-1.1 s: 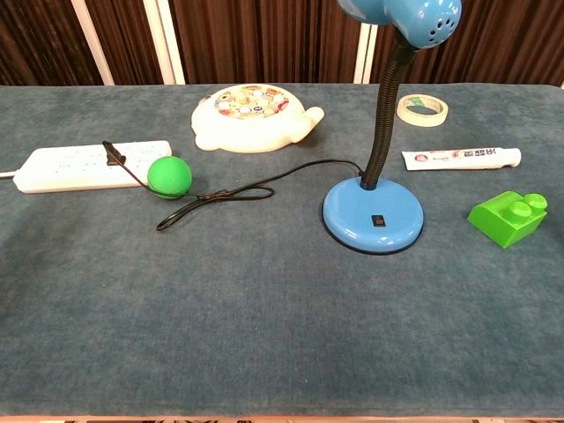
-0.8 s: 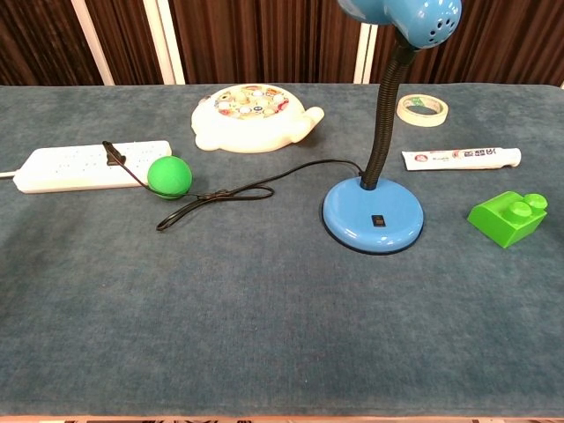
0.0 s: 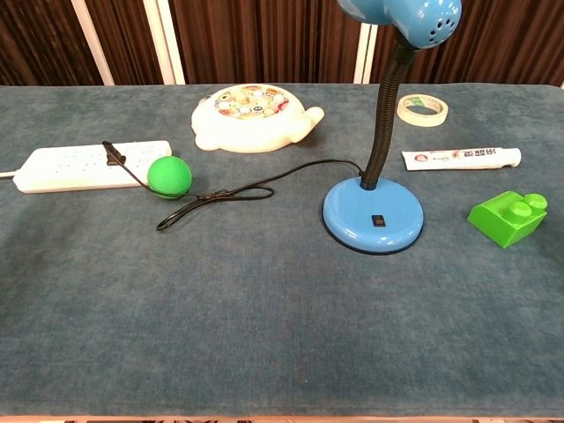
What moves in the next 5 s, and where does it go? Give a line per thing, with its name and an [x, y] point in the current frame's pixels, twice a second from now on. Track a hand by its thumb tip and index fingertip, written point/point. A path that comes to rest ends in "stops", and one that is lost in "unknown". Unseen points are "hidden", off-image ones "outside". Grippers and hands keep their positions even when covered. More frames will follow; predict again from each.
right robot hand: outside outside [481, 236]/[445, 174] [428, 252]/[395, 191] [409, 263]/[377, 205] [408, 276]/[375, 220] [410, 278]/[375, 221] [418, 283]/[381, 223] [451, 257]/[414, 196] [495, 221]/[455, 156] outside

